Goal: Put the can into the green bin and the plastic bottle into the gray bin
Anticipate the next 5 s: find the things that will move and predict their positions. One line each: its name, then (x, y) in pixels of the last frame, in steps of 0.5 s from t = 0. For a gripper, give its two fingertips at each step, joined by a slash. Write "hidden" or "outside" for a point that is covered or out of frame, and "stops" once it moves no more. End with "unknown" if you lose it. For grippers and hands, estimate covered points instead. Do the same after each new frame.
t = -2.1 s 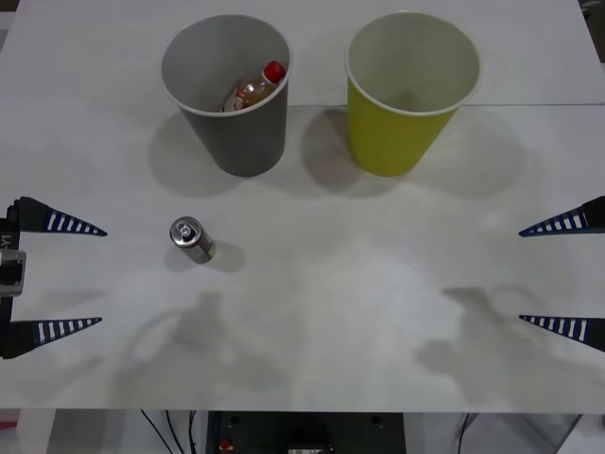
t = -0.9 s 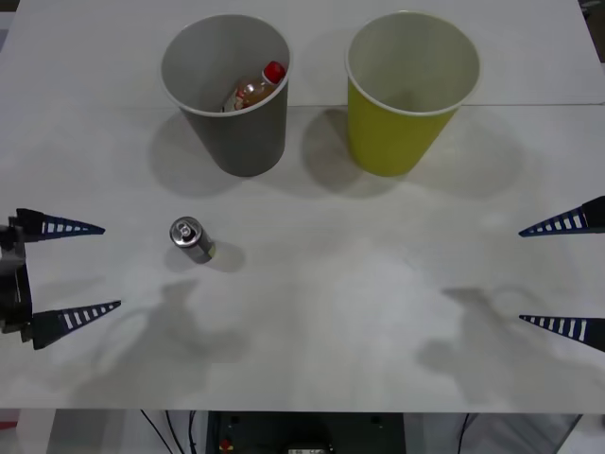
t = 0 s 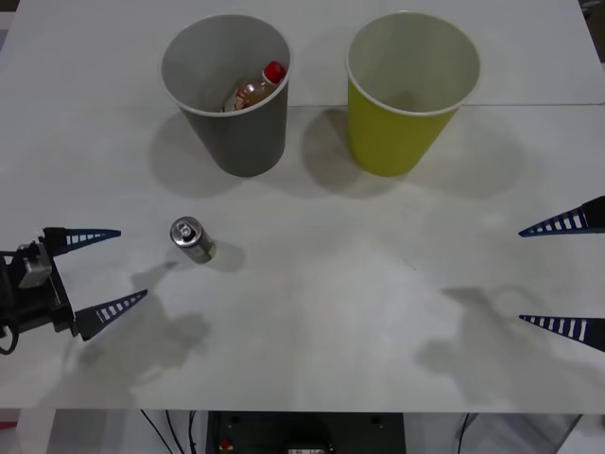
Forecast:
silver and black can: (193, 240) (193, 240) (193, 240) (193, 240) (192, 240) (192, 238) (197, 237) (201, 231) (217, 211) (232, 191) (256, 164)
left gripper: (121, 233)/(147, 291) (144, 232)/(173, 285) (161, 226)/(192, 275) (179, 217)/(211, 262) (193, 213)/(223, 250) (202, 221)/(218, 241) (206, 228)/(217, 241) (211, 223)/(221, 236) (228, 204)/(238, 219) (245, 184)/(254, 202) (269, 157)/(279, 176)

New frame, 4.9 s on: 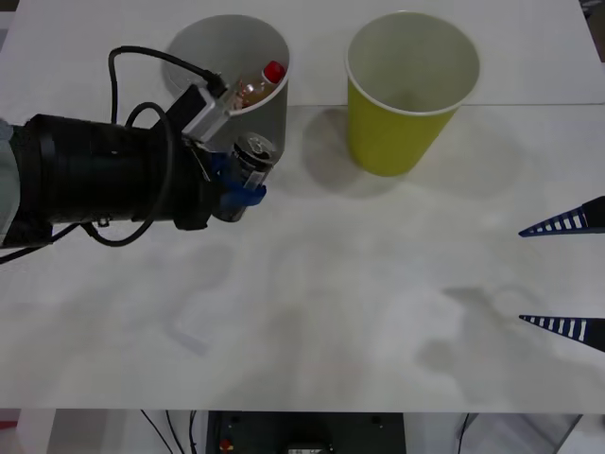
silver and black can: (244, 177) (291, 127) (338, 77) (374, 49) (401, 35) (419, 33) (401, 77) (384, 117) stops
left gripper: (257, 170)/(267, 189) (303, 122)/(315, 141) (349, 74)/(363, 93) (383, 46)/(397, 65) (409, 32)/(423, 51) (417, 21)/(433, 43) (354, 23)/(384, 60) (292, 28)/(334, 81) (245, 81)/(279, 144) (198, 135)/(224, 207) (157, 186)/(174, 268)

